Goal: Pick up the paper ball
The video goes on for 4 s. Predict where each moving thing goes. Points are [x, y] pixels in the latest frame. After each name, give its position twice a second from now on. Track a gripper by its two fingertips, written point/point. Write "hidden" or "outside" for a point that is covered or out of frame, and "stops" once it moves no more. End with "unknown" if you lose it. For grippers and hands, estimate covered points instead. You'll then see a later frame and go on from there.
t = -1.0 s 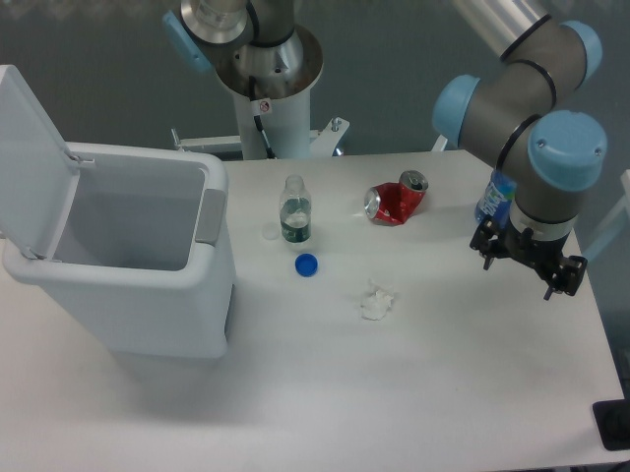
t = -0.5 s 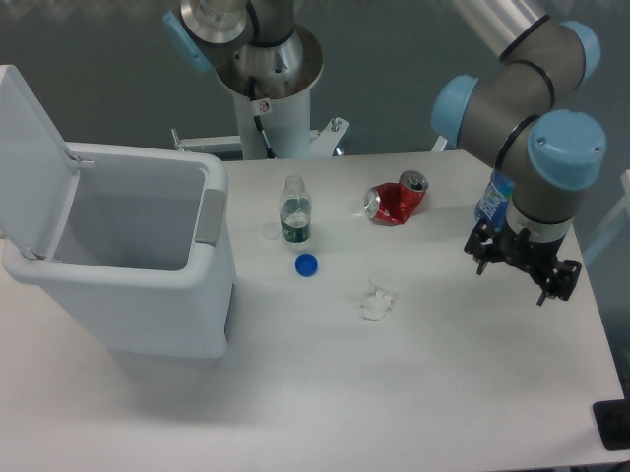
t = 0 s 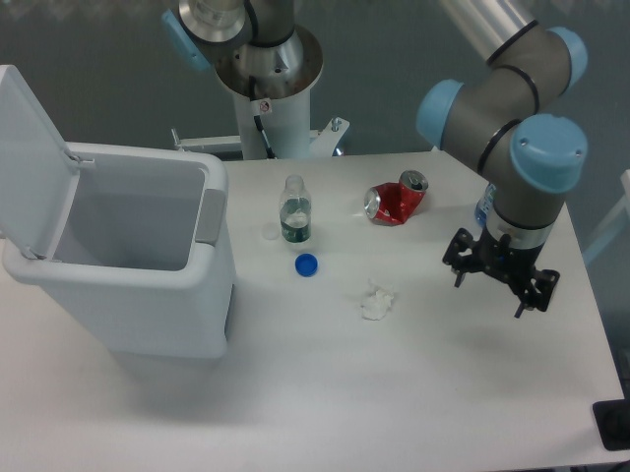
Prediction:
white paper ball: [377, 302] [377, 302] [377, 302] [377, 302] [376, 302] [375, 301] [390, 309] [435, 323] [468, 329]
gripper: [518, 310]/[463, 282] [471, 325]/[418, 298] [433, 315]/[387, 284] [409, 313]/[369, 279] [401, 305]/[364, 272] [390, 299]/[371, 283] [392, 299]/[392, 299] [445, 321]/[445, 321] [513, 315]/[513, 315]

